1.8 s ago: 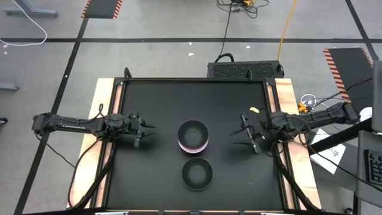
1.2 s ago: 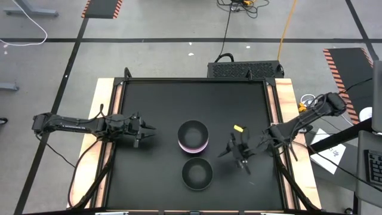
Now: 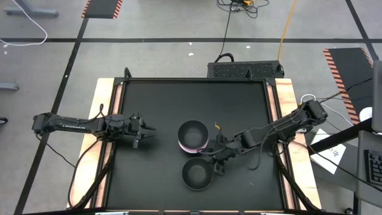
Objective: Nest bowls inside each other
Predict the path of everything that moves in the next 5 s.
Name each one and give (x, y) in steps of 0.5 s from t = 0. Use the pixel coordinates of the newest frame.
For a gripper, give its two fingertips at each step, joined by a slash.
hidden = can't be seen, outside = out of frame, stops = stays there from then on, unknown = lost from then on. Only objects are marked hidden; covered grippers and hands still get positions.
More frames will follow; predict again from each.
black bowl: (197, 174) (197, 174) (197, 174) (197, 174) (199, 174) (204, 176) (204, 171) (207, 140) (207, 120) (199, 119) (197, 125)
right gripper: (205, 164)/(211, 170) (205, 165)/(211, 171) (204, 167)/(211, 172) (204, 169)/(211, 173) (207, 169)/(211, 171) (210, 167)/(213, 168) (211, 160)/(213, 161) (213, 127)/(215, 128) (213, 104)/(214, 106) (204, 105)/(206, 106) (200, 111)/(202, 112)

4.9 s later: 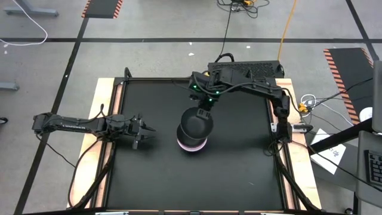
black bowl: (197, 124) (195, 129) (194, 133) stops
right gripper: (201, 110)/(202, 110) (199, 115)/(201, 116) (197, 121)/(199, 121) (195, 121)/(198, 121) (195, 121)/(197, 121) (194, 121)/(198, 121) (193, 121)/(198, 122) (191, 119)/(198, 122) (189, 113)/(195, 117) (202, 111)/(203, 118) (227, 116)/(228, 123)

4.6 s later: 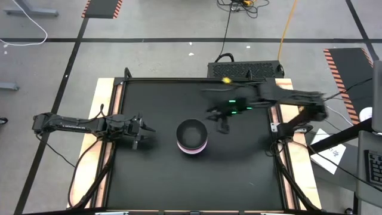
left gripper: (156, 131)/(155, 137) (156, 131)/(155, 137) (156, 130)/(155, 137) (156, 125)/(155, 132) (157, 124)/(155, 131) (157, 124)/(155, 131) (156, 123)/(155, 129) (155, 116)/(154, 122) (154, 112)/(154, 118) (155, 110)/(156, 115) (155, 114)/(156, 119)
right gripper: (205, 111)/(205, 119) (233, 117)/(233, 124) (249, 116)/(249, 124) (251, 118)/(251, 124) (248, 118)/(248, 124) (243, 121)/(243, 127) (240, 118)/(239, 125) (239, 114)/(238, 120) (239, 119)/(239, 125) (239, 118)/(239, 124) (238, 123)/(238, 129)

